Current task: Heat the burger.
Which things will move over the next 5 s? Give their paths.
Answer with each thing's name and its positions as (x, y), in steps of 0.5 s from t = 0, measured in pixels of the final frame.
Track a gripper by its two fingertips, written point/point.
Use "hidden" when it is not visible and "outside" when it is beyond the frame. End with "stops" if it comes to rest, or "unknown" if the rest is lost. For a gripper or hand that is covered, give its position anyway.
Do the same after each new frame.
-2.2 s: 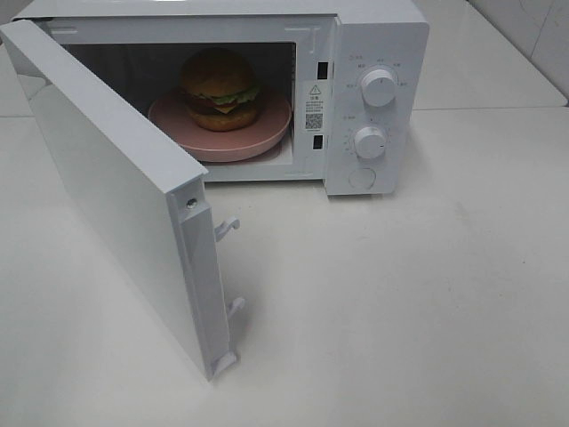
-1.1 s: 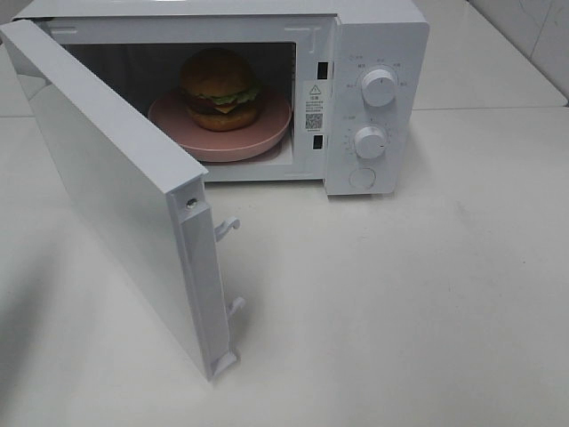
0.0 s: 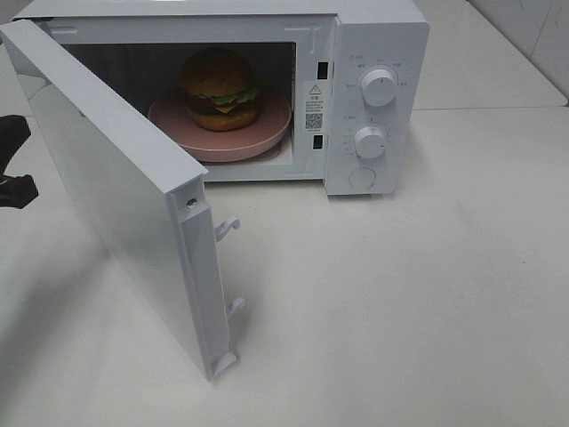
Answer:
white microwave door: (124, 185) (163, 154) (174, 137) (178, 124) (182, 113) stops
left gripper: (24, 120)/(28, 132) (87, 115)/(91, 126) (140, 106)/(143, 117) (191, 97)/(192, 107) (244, 88)/(245, 99) (292, 83)/(292, 94) (304, 104)/(309, 114) (290, 193)/(297, 200) (215, 248)/(222, 254) outside outside

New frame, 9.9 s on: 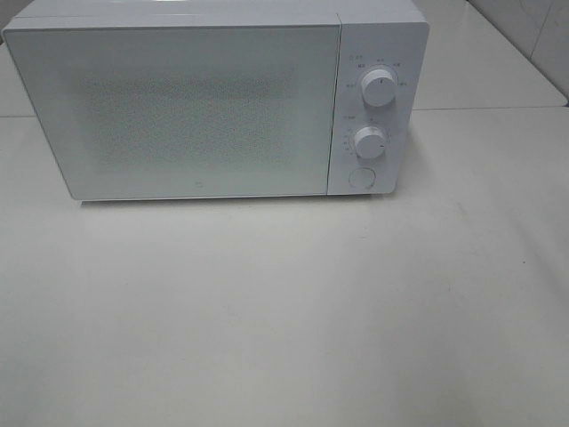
right gripper: outside (495, 89)/(565, 87) (451, 102)/(527, 99) (407, 137)/(478, 137) (366, 148)/(434, 145) (352, 147)/(418, 144) (346, 146)/(410, 143) (339, 144)/(402, 142) (345, 142)/(394, 142) (353, 140)/(386, 142) (360, 136)/(378, 147)

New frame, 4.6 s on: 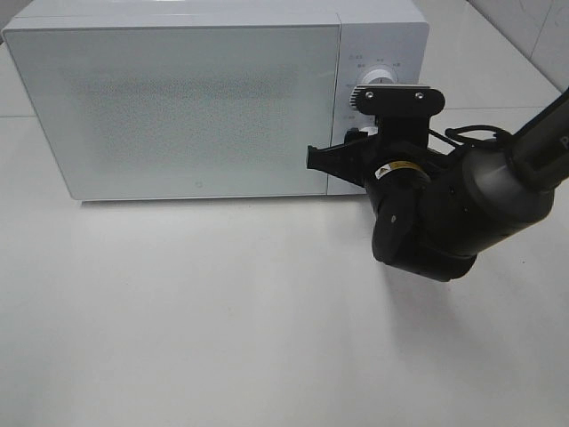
right gripper: (355, 140)/(384, 142) (361, 135)/(377, 148) (368, 131)/(370, 154) (372, 129)/(367, 157) (369, 127)/(363, 161) (359, 123)/(355, 184) (327, 154)/(366, 212) (304, 157)/(336, 121) (378, 171)/(402, 123) (474, 218)/(472, 203) outside

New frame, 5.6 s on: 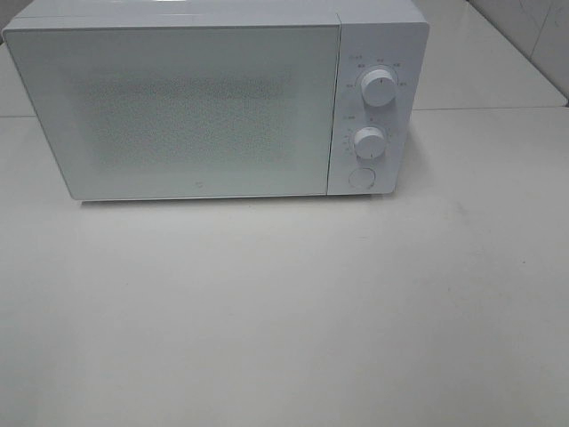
right gripper: outside outside outside outside outside (547, 73)/(551, 58) (521, 86)/(526, 70) (468, 124)/(472, 114) (411, 174)/(413, 178) (380, 198)/(382, 205) (366, 195)/(367, 202)

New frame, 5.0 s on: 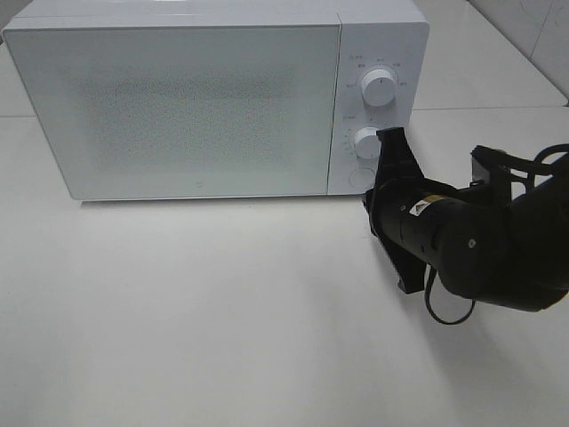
white microwave door: (182, 110) (182, 110) (182, 110) (182, 110) (182, 110) (182, 110) (180, 126) (156, 159) (127, 183) (114, 191) (114, 191)
right gripper: (365, 195)/(366, 202) (365, 170)/(365, 177) (360, 172)/(360, 179) (360, 173)/(360, 180) (360, 173)/(360, 181) (360, 174)/(360, 181) (360, 174)/(360, 181) (360, 173)/(360, 181) (358, 173)/(358, 180) (353, 178)/(353, 185) (356, 197)/(357, 204)

